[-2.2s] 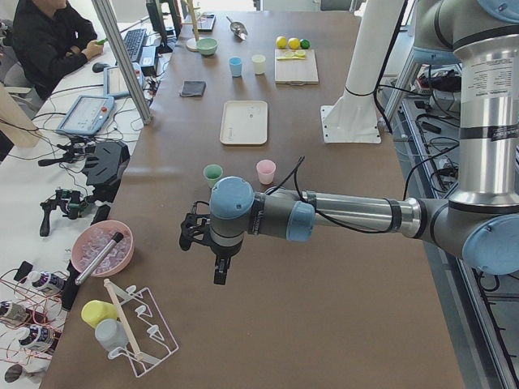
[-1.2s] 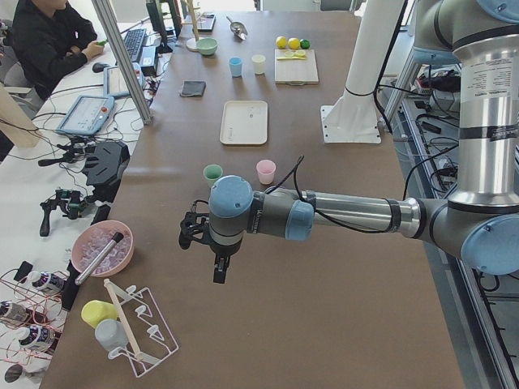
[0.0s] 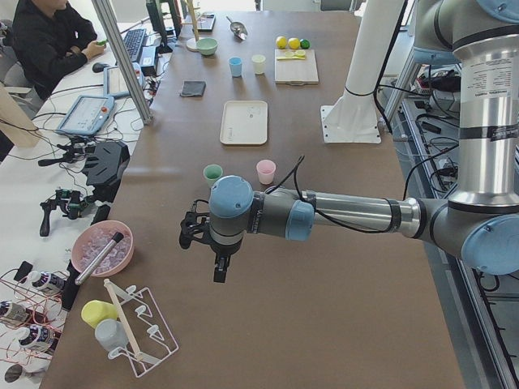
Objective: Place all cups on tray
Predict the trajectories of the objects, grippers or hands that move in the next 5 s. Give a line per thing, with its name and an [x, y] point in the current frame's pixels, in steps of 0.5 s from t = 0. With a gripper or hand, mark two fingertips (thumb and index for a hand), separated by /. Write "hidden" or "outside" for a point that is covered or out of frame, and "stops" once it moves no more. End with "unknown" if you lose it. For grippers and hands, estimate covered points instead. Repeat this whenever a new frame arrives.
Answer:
cream cup: [259, 64] [259, 64] [259, 64] [259, 64] [259, 64] [259, 64] [259, 64] [259, 64] [258, 64] [257, 64] [256, 74]
hand on the left: [73, 48]/[79, 53] [73, 48]/[79, 53] [73, 48]/[79, 53] [73, 48]/[79, 53] [73, 48]/[79, 53] [73, 48]/[79, 53] [65, 47]/[70, 55] [57, 43]/[60, 52] [56, 25]/[57, 26] [55, 8]/[54, 2] [54, 20]/[48, 20]
robot's left gripper: [220, 276]/[226, 246] [217, 269]/[224, 240] [211, 265]/[220, 237] [209, 263]/[219, 235] [210, 264]/[220, 236] [210, 263]/[220, 236] [210, 263]/[219, 235] [209, 262]/[219, 234] [204, 251]/[214, 224] [207, 220]/[213, 195] [226, 190]/[228, 167]
robot's right gripper: [257, 9]/[259, 3] [252, 12]/[254, 6] [249, 21]/[249, 15] [249, 37]/[249, 31] [253, 50]/[253, 43] [257, 56]/[257, 49] [260, 61]/[260, 53] [260, 62]/[260, 58] [259, 60]/[259, 60] [258, 61]/[258, 60] [257, 70]/[257, 70]

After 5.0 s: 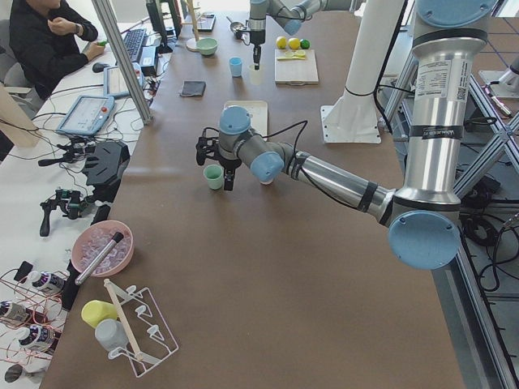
cream cup: [255, 75] [255, 82] [255, 90] [255, 94] [255, 99] [256, 102] [256, 103] [256, 103] [256, 103] hidden hidden
pink cup: [266, 172] [266, 172] [266, 172] [266, 172] [266, 172] [266, 172] [266, 172] [266, 172] [264, 167] [259, 153] [255, 139]
hand on the left: [54, 20]/[48, 21] [63, 35]/[64, 38] [71, 48]/[78, 53] stops
robot's left gripper: [227, 189]/[229, 166] [242, 182]/[243, 162] [247, 182]/[248, 163] [248, 182]/[249, 163] [249, 181]/[250, 162] [252, 181]/[253, 162] [262, 183]/[263, 166] [264, 188]/[265, 175] [266, 178]/[266, 177] [263, 167]/[263, 166] [251, 135]/[251, 134]
robot's right gripper: [257, 71]/[257, 71] [258, 78]/[258, 78] [256, 86]/[256, 85] [256, 94]/[256, 94] [256, 97]/[256, 97] [256, 98]/[257, 96] [255, 92]/[256, 85] [254, 85]/[256, 77] [249, 78]/[252, 71] [244, 70]/[247, 63] [239, 61]/[241, 53]

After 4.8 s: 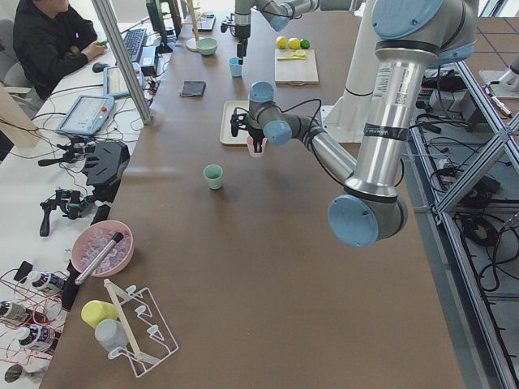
pink cup: [256, 146] [253, 132] [250, 119] [253, 121] [255, 123] [257, 124] [257, 125] [256, 126] stops
robot's left gripper: [256, 152]/[256, 152] [252, 128]/[252, 127] [251, 126]/[251, 125] [251, 127]/[251, 126] [256, 129]/[256, 129] [259, 131]/[259, 130] [258, 131]/[258, 131] [256, 132]/[256, 131] [255, 132]/[255, 132] [253, 134]/[253, 132] [253, 136]/[252, 122]
robot's right gripper: [241, 65]/[244, 58] [235, 60]/[236, 51] [229, 61]/[229, 52] [232, 59]/[232, 51] [234, 61]/[234, 52] [236, 62]/[236, 53] [237, 64]/[237, 55] [237, 66]/[237, 57] [238, 67]/[238, 58] [238, 68]/[238, 59] [238, 67]/[238, 65]

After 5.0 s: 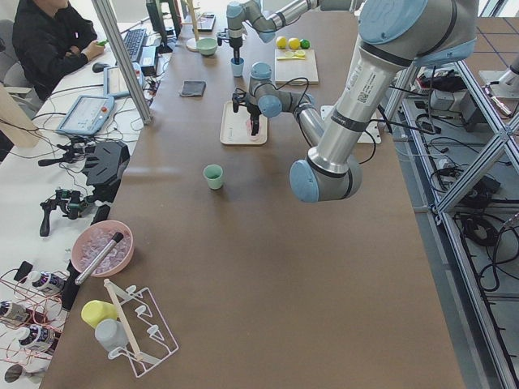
blue cup: [237, 67] [233, 60] [231, 61] [231, 76] [232, 91] [233, 98] [233, 100] stops
green cup: [213, 177] [213, 177] [213, 177] [213, 177] [213, 177] [213, 177] [213, 177] [213, 177] [214, 175] [214, 173] [215, 166]
robot's left gripper: [253, 135]/[252, 122] [250, 128]/[250, 113] [239, 133]/[241, 116] [220, 146]/[225, 129] [207, 157]/[214, 140] [199, 167]/[207, 151] [195, 175]/[203, 159] [198, 180]/[206, 163] [203, 185]/[210, 169] [204, 188]/[210, 175] [209, 174]/[210, 173]
robot's right gripper: [237, 67]/[237, 65] [233, 62]/[233, 62] [230, 56]/[230, 55] [229, 71]/[229, 71] [231, 91]/[231, 90] [235, 99]/[235, 98] [236, 100]/[236, 100] [230, 96]/[232, 91] [222, 81]/[226, 74] [219, 70]/[224, 64] [214, 55]/[219, 50]

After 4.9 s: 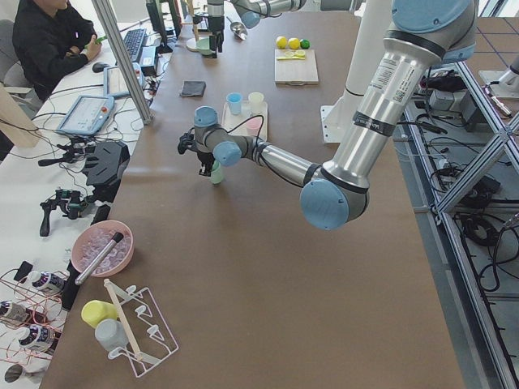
green cup: [215, 172] [217, 146] [221, 122] [227, 123] [229, 126] stops
robot's left gripper: [209, 176]/[209, 175] [207, 150]/[207, 150] [218, 125]/[219, 125] [225, 127]/[225, 127] [227, 128]/[227, 128] [227, 132]/[228, 126] [222, 130]/[223, 115] [220, 135]/[225, 119] [193, 177]/[200, 158] [183, 230]/[187, 203] [202, 264]/[204, 236]
robot's right gripper: [215, 59]/[220, 53] [215, 44]/[219, 39] [225, 35]/[227, 29] [230, 34]/[231, 27] [230, 34]/[232, 27] [230, 34]/[232, 28] [232, 33]/[233, 27] [239, 29]/[240, 23] [254, 18]/[254, 12] [262, 11]/[263, 5] [266, 9]/[267, 3]

